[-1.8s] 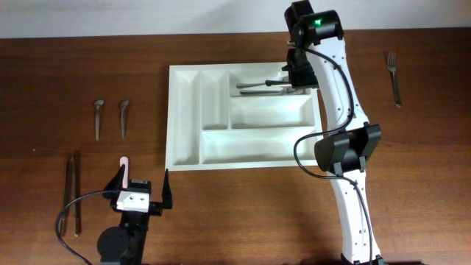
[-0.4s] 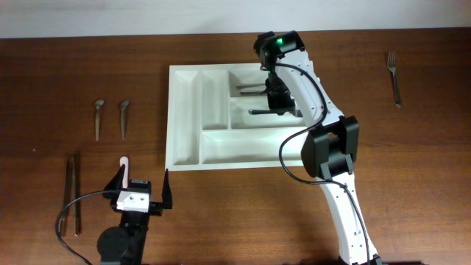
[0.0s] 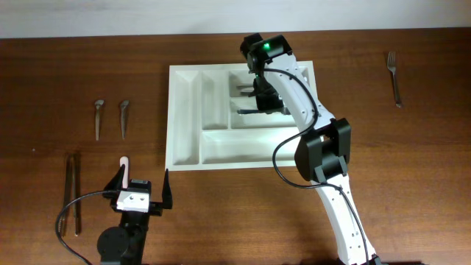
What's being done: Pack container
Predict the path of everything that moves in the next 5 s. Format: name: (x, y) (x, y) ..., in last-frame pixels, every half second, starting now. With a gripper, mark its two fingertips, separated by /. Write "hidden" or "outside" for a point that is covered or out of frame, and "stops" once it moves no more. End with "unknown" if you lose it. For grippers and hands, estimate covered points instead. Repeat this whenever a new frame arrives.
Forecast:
robot's right gripper: (269, 111)/(269, 111) (269, 106)/(270, 115) (286, 88)/(304, 108) (328, 45)/(362, 56) (372, 47)/(412, 47) (405, 54)/(442, 55) (389, 60)/(422, 59) (389, 55)/(422, 56) (383, 65)/(414, 66) (379, 71)/(409, 72) (385, 76)/(415, 79)

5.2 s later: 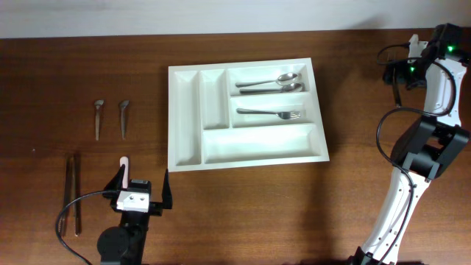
metal fork: (394, 78) (394, 78) (394, 78) (395, 78) (395, 78) (396, 78) (392, 77) (390, 77) (392, 75) (416, 51) (399, 46)
robot's right gripper: (385, 77)/(415, 79) (384, 77)/(414, 80) (383, 83)/(412, 86) (383, 84)/(412, 86) (395, 81)/(404, 81) (396, 80)/(404, 80) (388, 77)/(393, 77) (389, 77)/(391, 77) (391, 76)/(391, 76) (414, 47)/(414, 47) (397, 49)/(397, 49)

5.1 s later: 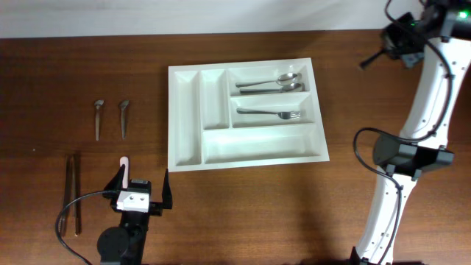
metal fork: (394, 46) (339, 46) (307, 68) (290, 89) (281, 103) (278, 105) (271, 109) stops
robot's right gripper: (383, 48)/(383, 48) (324, 48)/(324, 48) (302, 74)/(302, 74) (281, 99)/(281, 100) (280, 101)/(280, 102) (279, 102)/(280, 104) (279, 100)/(280, 106) (288, 65)/(304, 90) (359, 37)/(396, 51) (380, 45)/(425, 52) (392, 110)/(433, 118)

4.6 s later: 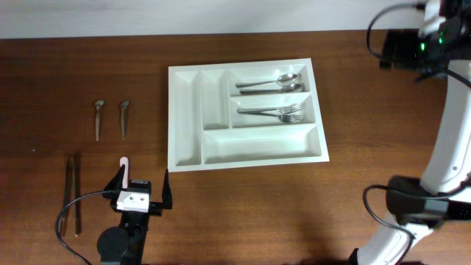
robot's left gripper: (125, 166)/(166, 170) (125, 166)/(166, 170) (125, 166)/(166, 170) (125, 166)/(166, 170) (122, 168)/(164, 173) (69, 156)/(120, 156) (43, 173)/(91, 163) (23, 187)/(65, 169) (44, 175)/(82, 164) (47, 180)/(86, 176) (53, 181)/(90, 179)
robot's right gripper: (384, 62)/(429, 69) (397, 114)/(437, 122) (432, 112)/outside stops

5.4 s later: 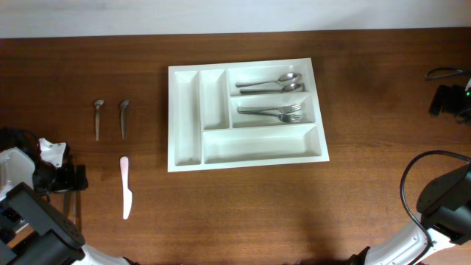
metal tongs: (71, 194) (71, 194) (71, 194) (71, 194) (71, 194) (71, 194) (71, 194) (71, 194) (73, 182) (90, 147) (140, 94)
robot's left gripper: (49, 192)/(85, 186) (48, 188)/(84, 183) (48, 193)/(83, 188) (48, 192)/(83, 187) (48, 192)/(83, 187) (47, 192)/(83, 187) (50, 194)/(85, 188) (58, 191)/(77, 188) (67, 187)/(68, 187) (80, 138)/(82, 137) (150, 79)/(151, 79)

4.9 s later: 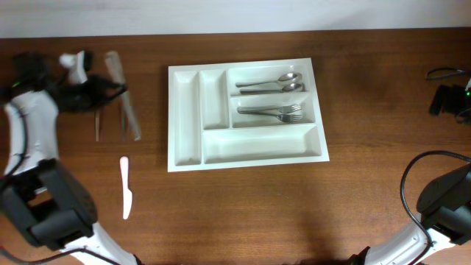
metal tongs: (124, 96) (207, 89) (250, 119) (257, 133) (254, 144) (252, 148) (252, 148) (252, 152) stops
robot's left gripper: (130, 86)/(132, 85) (214, 86)/(216, 88) (263, 117)/(264, 120) (260, 131)/(261, 134) (257, 142)/(258, 145) (260, 145)/(260, 148) (260, 143)/(261, 149) (260, 138)/(262, 153) (265, 86)/(275, 118) (175, 69)/(208, 81) (123, 75)/(159, 78)

